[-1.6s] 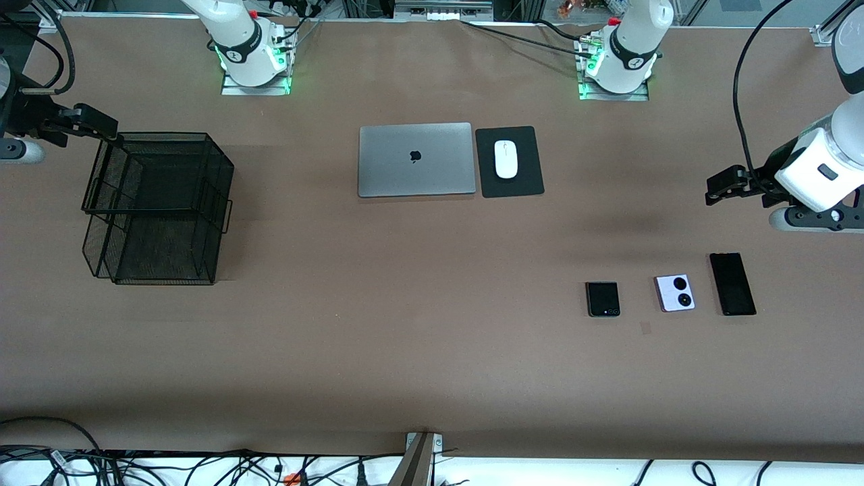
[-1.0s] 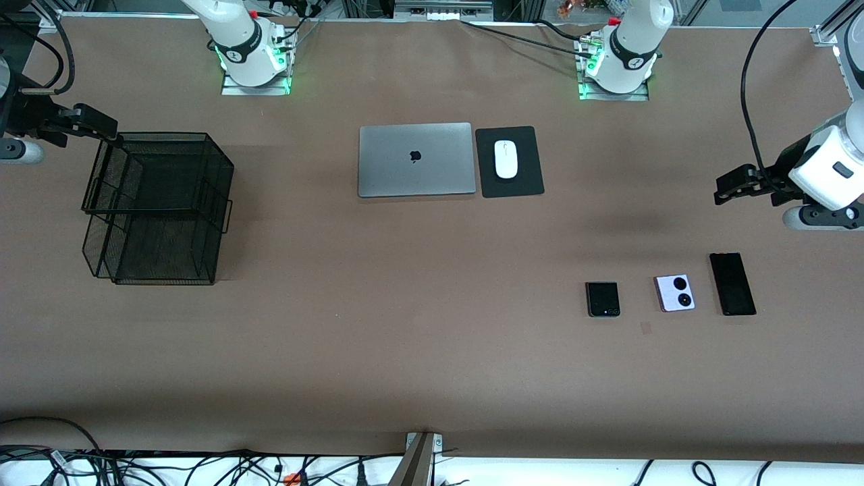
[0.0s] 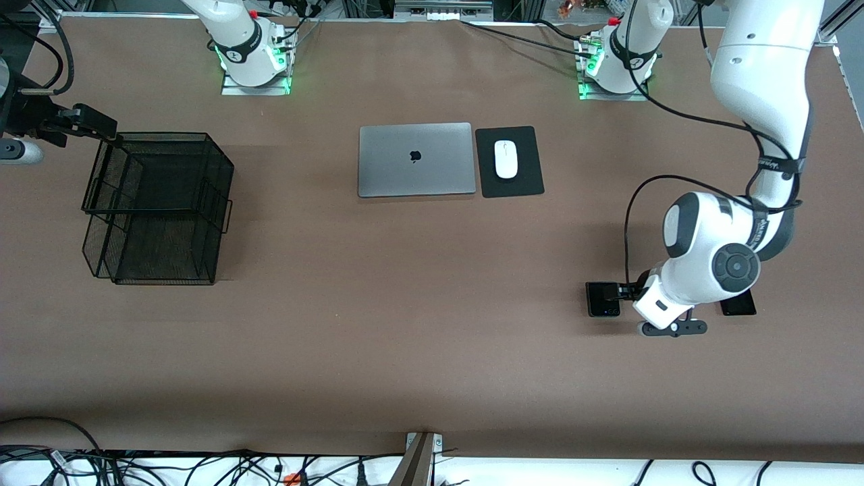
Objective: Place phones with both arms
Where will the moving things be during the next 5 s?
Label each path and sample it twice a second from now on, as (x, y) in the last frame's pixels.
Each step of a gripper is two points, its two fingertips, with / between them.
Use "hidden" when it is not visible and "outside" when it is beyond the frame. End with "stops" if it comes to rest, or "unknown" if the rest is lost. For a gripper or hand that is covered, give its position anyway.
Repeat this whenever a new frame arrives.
small square black folded phone: (602, 298) (602, 298) (602, 298) (602, 299) (602, 301) (602, 304) hidden hidden hidden hidden (419, 270)
robot's left gripper: (609, 296)/(646, 294) (596, 296)/(632, 295) (589, 299)/(623, 298) (584, 296)/(619, 295) (584, 296)/(615, 294) (587, 301)/(615, 299) (536, 304)/(567, 298) (442, 272)/(473, 266) (405, 269)/(433, 264) (400, 265)/(428, 260) (402, 279)/(438, 272)

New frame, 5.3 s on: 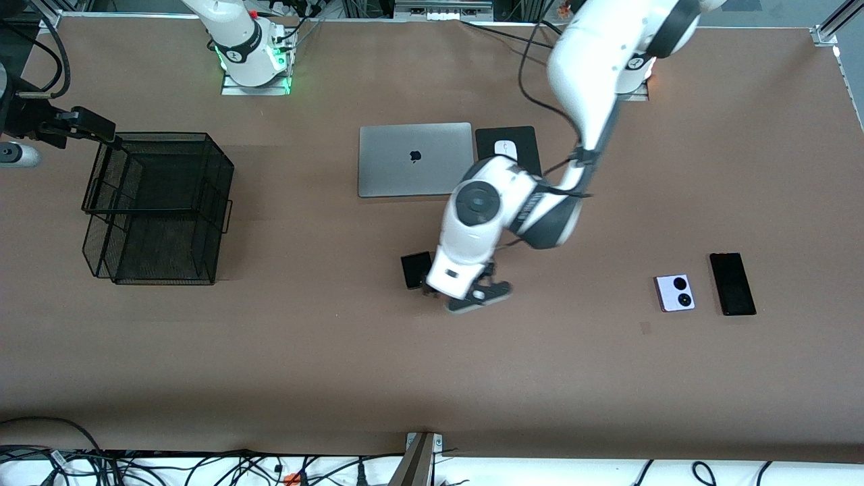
small square black folded phone: (419, 270) (419, 270) (419, 270) (419, 270) (419, 270) (419, 270) (418, 270) (399, 272) (340, 274) hidden (99, 180)
lavender folded phone with two camera rings: (675, 293) (675, 293) (675, 293) (675, 293) (675, 293) (675, 293) (678, 297) (678, 297) (680, 297) (675, 298) (652, 300)
robot's left gripper: (436, 292)/(473, 281) (565, 292)/(607, 277) (674, 298)/(715, 286) (668, 300)/(703, 290) (658, 303)/(692, 294) (663, 299)/(698, 294) (660, 298)/(694, 293) (659, 296)/(694, 293) (662, 297)/(697, 295) (661, 297)/(692, 296) (639, 305)/(670, 303)
robot's right gripper: (67, 144)/(117, 146) (141, 178)/(183, 174) (245, 240)/(285, 228) (344, 276)/(380, 260) (393, 277)/(427, 264) (399, 282)/(433, 271) (404, 280)/(435, 270) (391, 281)/(419, 274) (292, 281)/(327, 277) (160, 246)/(200, 246) (83, 191)/(122, 191)

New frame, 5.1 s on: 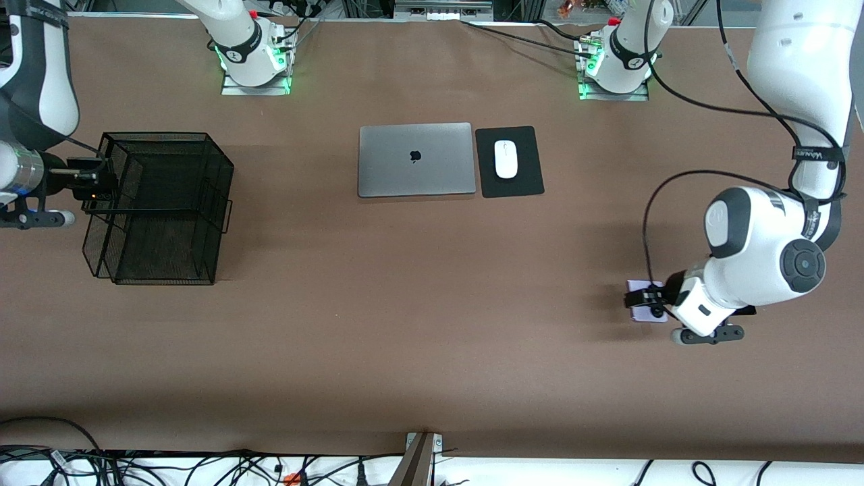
small square black folded phone: (99, 180) (115, 175) (125, 177) (131, 181) (131, 181) (131, 181) hidden hidden hidden (131, 181) (131, 181)
lavender folded phone with two camera rings: (647, 301) (527, 287) (447, 274) hidden hidden hidden (424, 269) stops
robot's left gripper: (627, 303)/(659, 300) (510, 288)/(544, 280) (423, 277)/(455, 268) (404, 266)/(433, 258) (406, 271)/(438, 263) (412, 285)/(447, 274) (544, 301)/(584, 285) (722, 288)/(766, 279) (756, 293)/(796, 288) (726, 287)/(762, 281) (716, 285)/(750, 280)
robot's right gripper: (76, 185)/(114, 186) (100, 181)/(133, 182) (103, 180)/(138, 182) (92, 183)/(133, 183) (110, 210)/(155, 205) (161, 253)/(205, 248) (237, 277)/(278, 268) (334, 293)/(371, 280) (397, 272)/(432, 260) (406, 275)/(440, 264) (408, 275)/(440, 264)

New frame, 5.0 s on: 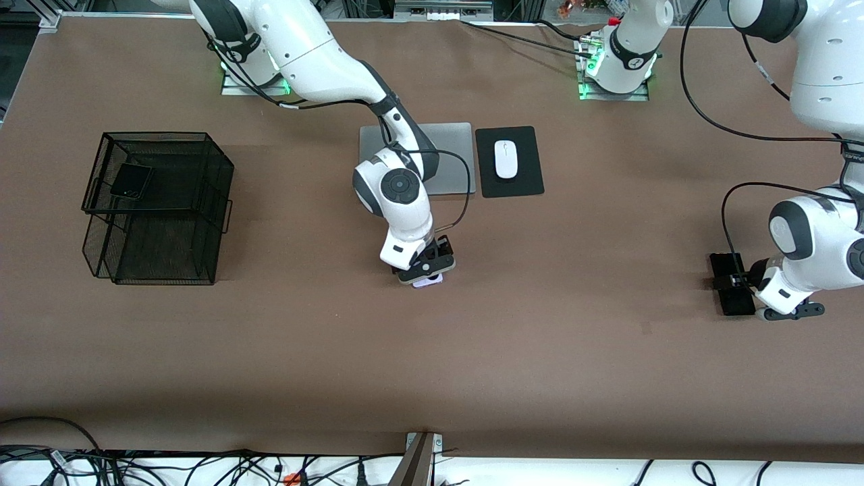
lavender folded phone with two camera rings: (424, 269) (383, 268) (306, 266) (208, 222) (161, 175) (165, 166) (170, 173) stops
long black smartphone: (732, 283) (731, 285) (730, 287) (710, 296) (608, 300) (490, 298) (432, 277) stops
robot's left gripper: (715, 285)/(750, 280) (711, 283)/(746, 280) (713, 284)/(741, 282) (695, 295)/(725, 296) (591, 298)/(624, 295) (467, 299)/(498, 294) (414, 275)/(443, 271) (414, 270)/(442, 267) (408, 273)/(443, 269) (460, 294)/(499, 283) (628, 274)/(677, 264)
robot's right gripper: (408, 275)/(440, 264) (394, 278)/(423, 269) (297, 263)/(334, 261) (183, 218)/(223, 222) (137, 165)/(174, 170) (151, 162)/(185, 167) (155, 171)/(188, 175) (155, 171)/(190, 175) (151, 171)/(188, 176) (140, 186)/(184, 186) (212, 212)/(258, 212)

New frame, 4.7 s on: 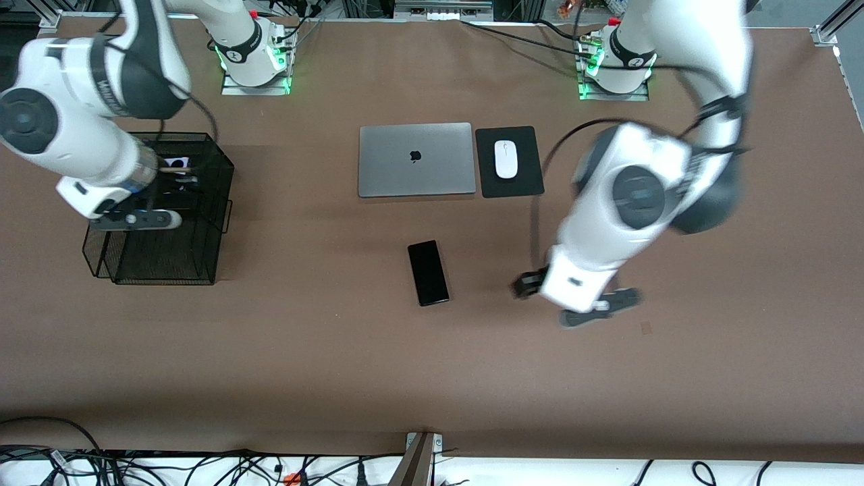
robot's left gripper: (520, 293)/(563, 279) (705, 267)/(755, 259) (735, 274)/(784, 270) (721, 260)/(772, 262) stops
robot's right gripper: (159, 195)/(205, 194) (259, 225)/(302, 224) (344, 261)/(384, 256) (393, 272)/(429, 264) (407, 273)/(441, 263) (414, 271)/(447, 261) (417, 273)/(449, 261) (416, 272)/(449, 261) (413, 265)/(447, 261) stops

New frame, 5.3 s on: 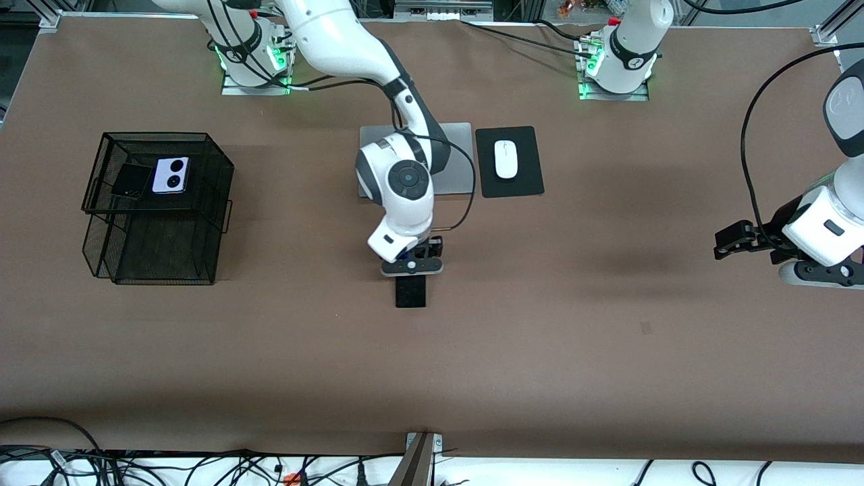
long black smartphone: (412, 274) (375, 263) (368, 266) (337, 266) (300, 267) (224, 261) (134, 247) (130, 238) (149, 239) (160, 243) (161, 243)
robot's right gripper: (395, 262)/(425, 261) (353, 262)/(384, 265) (352, 265)/(365, 266) (355, 266)/(362, 266) (324, 272)/(331, 272) (222, 270)/(230, 267) (124, 255)/(131, 252) (103, 246)/(108, 243) (128, 247)/(131, 244) (118, 251)/(129, 239) (81, 250)/(101, 235)

